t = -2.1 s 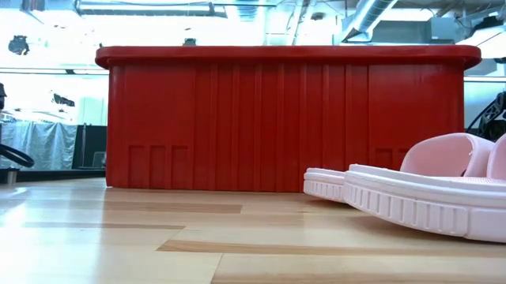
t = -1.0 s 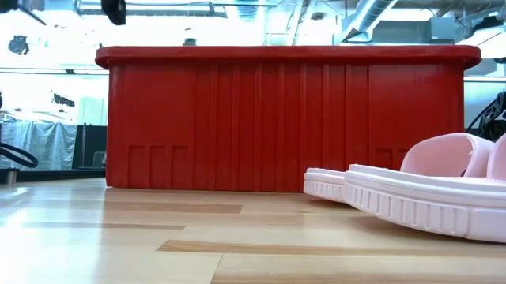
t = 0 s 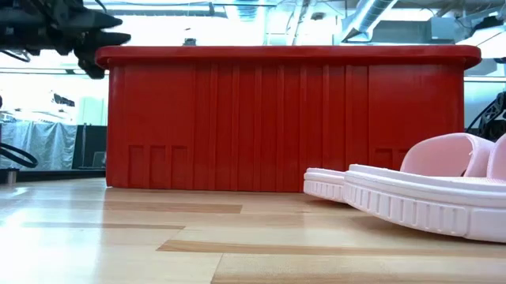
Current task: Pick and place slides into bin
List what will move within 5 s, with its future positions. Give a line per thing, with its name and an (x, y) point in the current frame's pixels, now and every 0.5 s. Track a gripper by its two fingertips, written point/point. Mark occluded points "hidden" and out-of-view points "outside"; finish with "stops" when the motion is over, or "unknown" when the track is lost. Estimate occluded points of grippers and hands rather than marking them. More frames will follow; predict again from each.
robot's left gripper: (130, 37)/(123, 25) (132, 41)/(126, 28) outside outside outside outside outside outside outside outside outside

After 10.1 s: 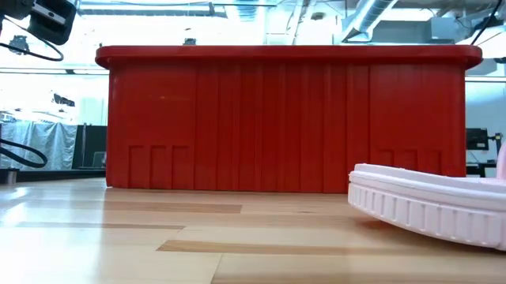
robot's right gripper: outside outside outside outside (329, 44)/(329, 44) (323, 90)/(323, 90) (317, 115)/(317, 115) (303, 124)/(303, 124) (307, 125)/(307, 125) (307, 126)/(307, 126) (302, 127)/(302, 127)

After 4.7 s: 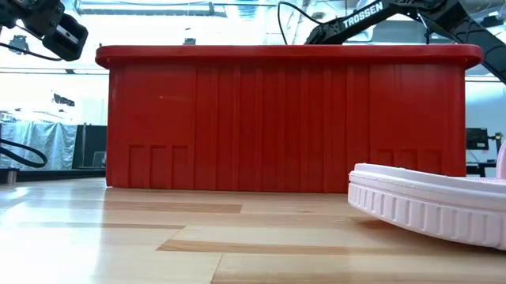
robot's right gripper: (305, 126)/(304, 126) (301, 127)/(300, 127) (300, 126)/(298, 127) (300, 126)/(297, 128) (303, 126)/(300, 127) (294, 85)/(293, 85) (319, 23)/(319, 26) outside outside outside outside

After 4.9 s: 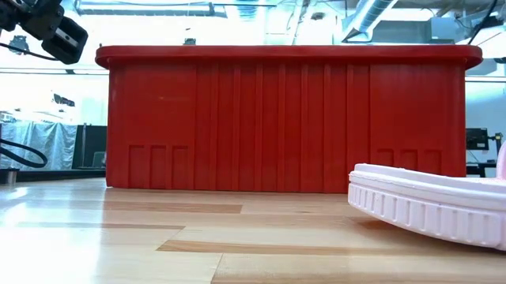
pink slide sandal: (451, 204) (451, 204) (451, 204) (451, 204) (452, 188) (457, 166) (464, 170) (435, 118) (383, 28) (356, 1) hidden

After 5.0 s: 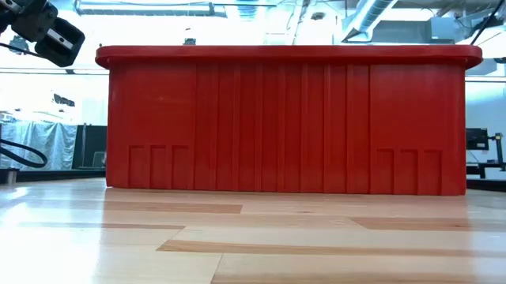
robot's right gripper: outside outside outside (342, 30)/(342, 30) (348, 69)/(348, 69) (353, 76)/(353, 76) (350, 82)/(350, 82) (345, 110)/(345, 110) (344, 126)/(344, 126) stops

